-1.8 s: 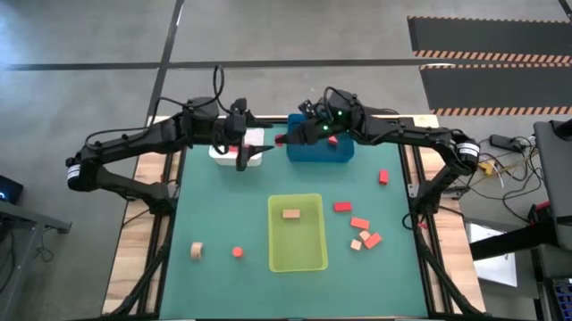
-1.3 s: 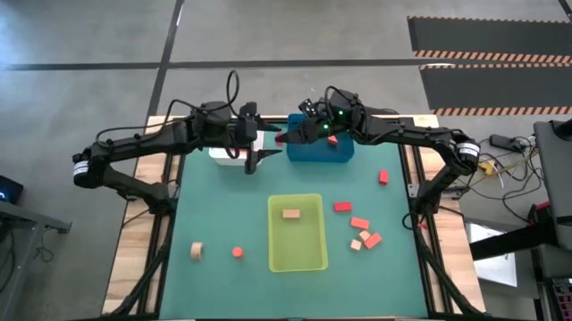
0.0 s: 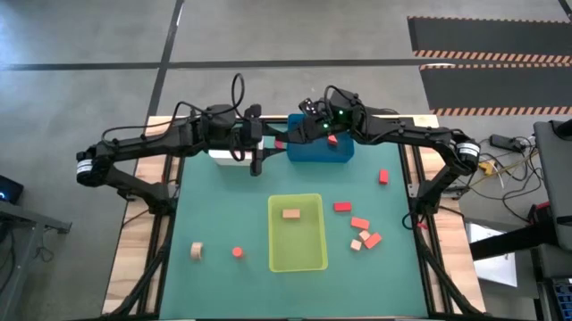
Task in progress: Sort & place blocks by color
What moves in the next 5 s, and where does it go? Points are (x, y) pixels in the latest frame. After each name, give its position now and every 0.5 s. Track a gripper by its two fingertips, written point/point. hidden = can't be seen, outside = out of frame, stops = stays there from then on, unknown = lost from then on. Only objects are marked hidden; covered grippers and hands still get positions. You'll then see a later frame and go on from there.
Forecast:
small red block: (279, 142) hidden hidden hidden hidden hidden hidden (243, 140) stops
robot's left gripper: (286, 136)/(286, 148) (272, 145)/(273, 155) (245, 144)/(247, 153) (240, 139)/(239, 147) (239, 137)/(238, 144) (240, 137)/(238, 145) (240, 136)/(238, 145) (239, 132)/(239, 142) (247, 116)/(250, 127) (242, 101)/(247, 111) (245, 99)/(250, 110)
robot's right gripper: (283, 135)/(281, 136) (292, 135)/(290, 137) (304, 137)/(304, 136) (307, 134)/(307, 133) (306, 134)/(307, 133) (306, 135)/(307, 133) (306, 135)/(307, 133) (307, 138)/(309, 138) (329, 157)/(338, 156) (352, 165)/(362, 163) (358, 192)/(369, 190)

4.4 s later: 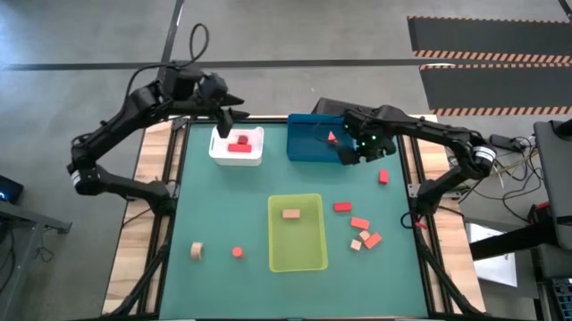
orange rectangular block: (359, 223) (359, 223) (359, 223) (359, 223) (359, 223) (350, 211) (339, 195) (328, 180) (310, 149) (307, 136) (307, 136)
robot's right gripper: (348, 162)/(359, 160) (359, 186)/(369, 184) (356, 218)/(361, 209) (351, 226)/(352, 215) (354, 230)/(355, 219) (355, 227)/(356, 221) (355, 225)/(356, 220) (316, 178)/(321, 176) (300, 144)/(306, 144) (301, 130)/(306, 130) (301, 132)/(307, 133)

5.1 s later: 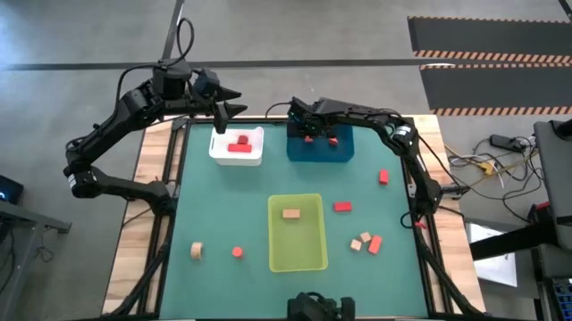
robot's left gripper: (241, 96)/(246, 107) (241, 96)/(246, 107) (239, 102)/(245, 112) (238, 124)/(244, 130) (218, 174)/(228, 178) (197, 226)/(210, 230) (189, 245)/(202, 247) (191, 246)/(204, 248) (190, 249)/(202, 253) (195, 251)/(202, 253) (195, 252)/(202, 254)
robot's right gripper: (301, 132)/(307, 132) (300, 131)/(308, 132) (298, 122)/(306, 123) (308, 133)/(315, 128) (318, 144)/(323, 137) (330, 150)/(334, 142) stops

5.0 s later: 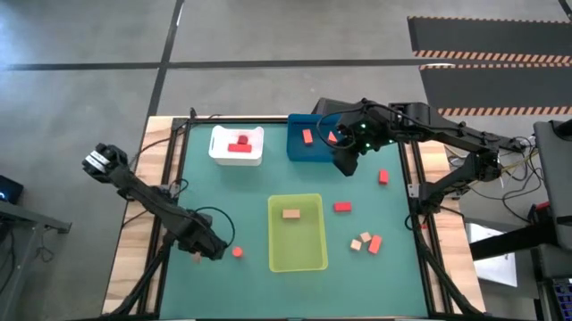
wooden arch block: (197, 253) (220, 224) (239, 180) (250, 151) (264, 147) (261, 144) (261, 144) (280, 156) (293, 165) (299, 177) (316, 201)
robot's left gripper: (195, 252)/(202, 254) (214, 231)/(219, 234) (247, 173)/(248, 180) (251, 140)/(253, 149) (266, 142)/(268, 151) (264, 139)/(266, 148) (263, 135)/(266, 147) (264, 136)/(267, 148) (239, 117)/(243, 129) (228, 128)/(229, 140) (225, 128)/(226, 141)
robot's right gripper: (331, 152)/(333, 146) (320, 144)/(322, 138) (299, 149)/(298, 143) (278, 156)/(274, 141) (271, 154)/(269, 138) (271, 151)/(269, 142) (271, 152)/(270, 144) (285, 160)/(284, 153) (304, 170)/(305, 165) (303, 188)/(305, 184) (322, 213)/(325, 208)

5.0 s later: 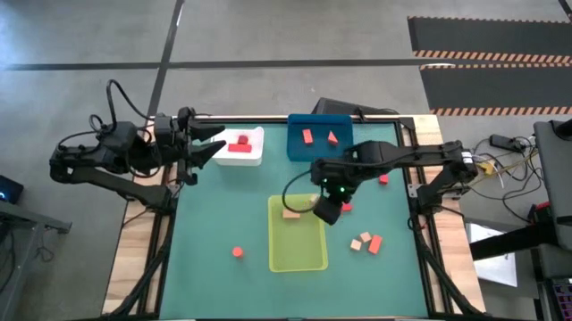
wooden arch block: (316, 201) (303, 216) hidden (287, 223) (286, 222) hidden hidden hidden (286, 232) stops
robot's left gripper: (225, 128)/(226, 141) (232, 132)/(233, 144) (227, 130)/(229, 142) (229, 132)/(231, 144) (232, 138)/(232, 149) (237, 161)/(237, 171) (230, 206)/(230, 213) (223, 250)/(222, 260) (234, 247)/(232, 259) stops
robot's right gripper: (322, 213)/(325, 208) (310, 229)/(313, 223) (294, 229)/(297, 223) (291, 229)/(294, 223) (292, 230)/(294, 224) (288, 232)/(291, 223) (287, 223)/(290, 215) (292, 191)/(296, 182) stops

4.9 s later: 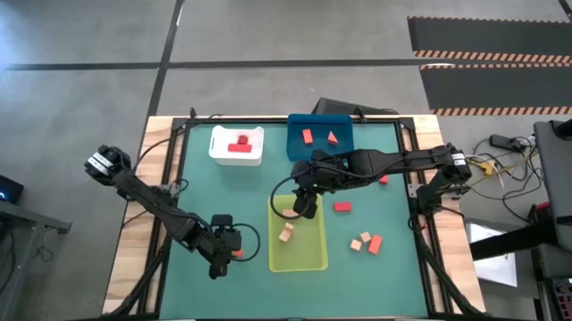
orange cylinder block: (237, 252) (237, 250) (238, 248) (242, 235) (254, 207) (265, 197) (269, 197) (270, 199) (274, 198) (281, 193) (292, 180)
robot's left gripper: (236, 247)/(235, 258) (239, 247)/(238, 257) (238, 250)/(238, 258) (241, 226)/(242, 234) (251, 190)/(252, 197) (264, 193)/(266, 201) (266, 194)/(268, 201) (266, 192)/(269, 201) (266, 197)/(268, 207) (259, 202)/(260, 216) (259, 200)/(260, 214)
robot's right gripper: (292, 191)/(295, 181) (292, 191)/(295, 181) (292, 191)/(295, 181) (284, 196)/(286, 185) (269, 200)/(270, 189) (268, 202)/(269, 191) (268, 203)/(268, 195) (268, 203)/(268, 196) (274, 204)/(274, 196) (282, 199)/(282, 191) (290, 192)/(290, 185)

